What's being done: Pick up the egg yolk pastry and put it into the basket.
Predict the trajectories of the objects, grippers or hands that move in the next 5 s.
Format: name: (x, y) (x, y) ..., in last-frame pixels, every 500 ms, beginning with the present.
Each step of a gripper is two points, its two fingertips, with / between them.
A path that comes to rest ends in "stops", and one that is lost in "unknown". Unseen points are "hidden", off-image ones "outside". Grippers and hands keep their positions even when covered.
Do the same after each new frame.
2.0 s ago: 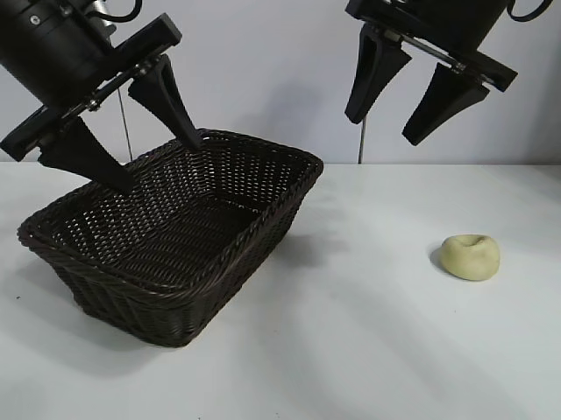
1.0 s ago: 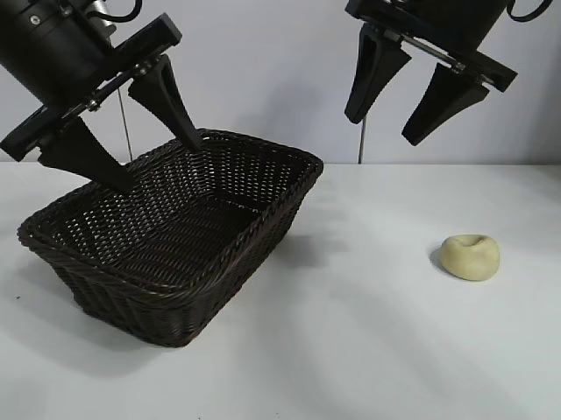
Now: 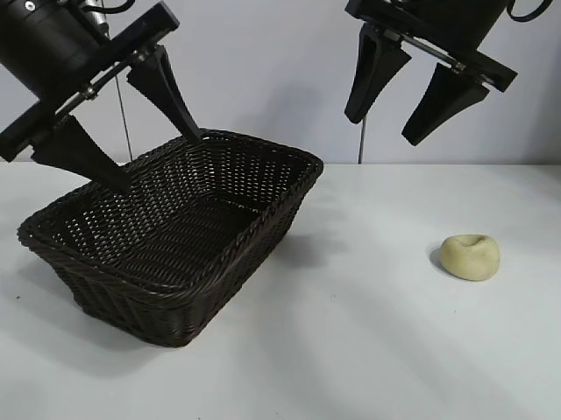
dark wicker basket: (171, 234) (171, 234) (171, 234) (171, 234) (171, 234) (171, 234) (193, 235) (224, 235) (231, 204) (259, 222) (263, 231)
left gripper: (128, 190)/(199, 142) (54, 156)/(138, 104) (42, 213)/(123, 155) (62, 275)/(129, 204) (71, 285)/(131, 214) (88, 302)/(130, 261) (101, 297)/(115, 275) (114, 284)/(125, 272) (99, 238)/(115, 240) (126, 224)/(142, 220) (135, 229)/(152, 224)

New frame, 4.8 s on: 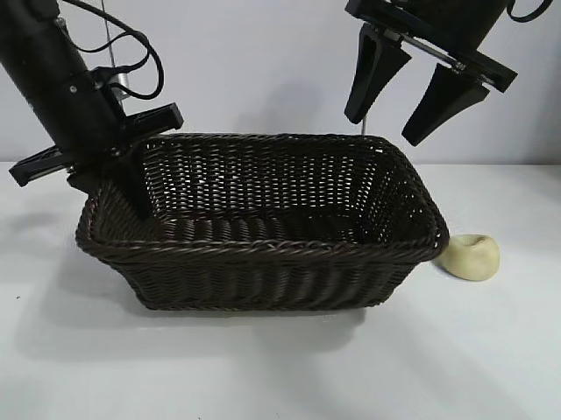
dark wicker basket: (262, 221) (265, 241) (267, 248) stops
left gripper: (131, 220)/(148, 216) (139, 238)/(156, 233) (132, 242)/(169, 233) (118, 225)/(172, 212) (101, 194)/(163, 177) (97, 147)/(162, 121) (122, 133)/(184, 91) (144, 148)/(202, 99) stops
right gripper: (352, 121)/(410, 142) (352, 121)/(410, 142) (352, 121)/(410, 142) (352, 121)/(410, 142) (352, 121)/(410, 142) (352, 121)/(410, 142) (352, 121)/(410, 142) (352, 121)/(410, 142) (365, 115)/(423, 138) (397, 102)/(454, 127) (450, 94)/(507, 117)

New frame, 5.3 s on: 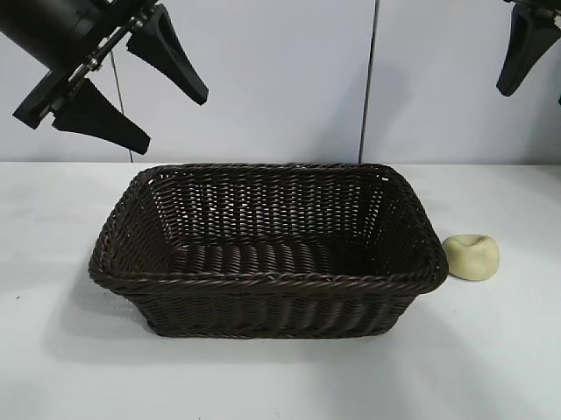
pale yellow egg yolk pastry: (470, 257) (470, 257) (470, 257) (470, 257) (470, 257) (470, 257) (470, 254) (471, 227) (482, 149) (451, 115) (365, 134)
right gripper: (504, 94)/(559, 110) (494, 127)/(556, 142) (478, 172)/(536, 189) (467, 206)/(523, 223) (456, 241)/(510, 256) (468, 242)/(499, 250) (476, 240)/(491, 238) (474, 209)/(489, 207) (484, 130)/(500, 127) (453, 95)/(470, 91) (364, 112)/(381, 109)

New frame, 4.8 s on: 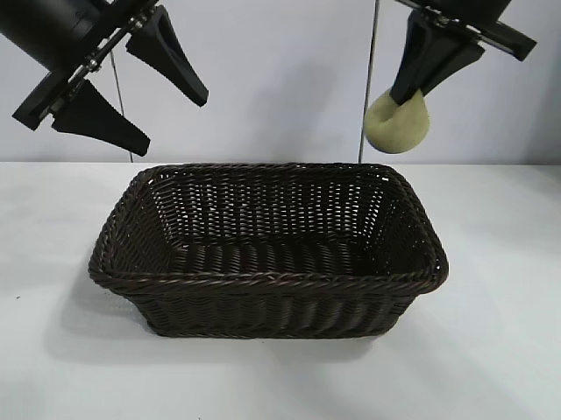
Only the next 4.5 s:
pale yellow egg yolk pastry: (396, 123) (344, 165) (317, 220) (297, 263) (303, 262) stops
right gripper: (396, 102)/(413, 98) (340, 138)/(358, 136) (305, 183)/(328, 184) (271, 208)/(308, 211) (309, 133)/(363, 146) (354, 86)/(409, 104) (371, 84)/(425, 101) (382, 116)/(437, 130) stops

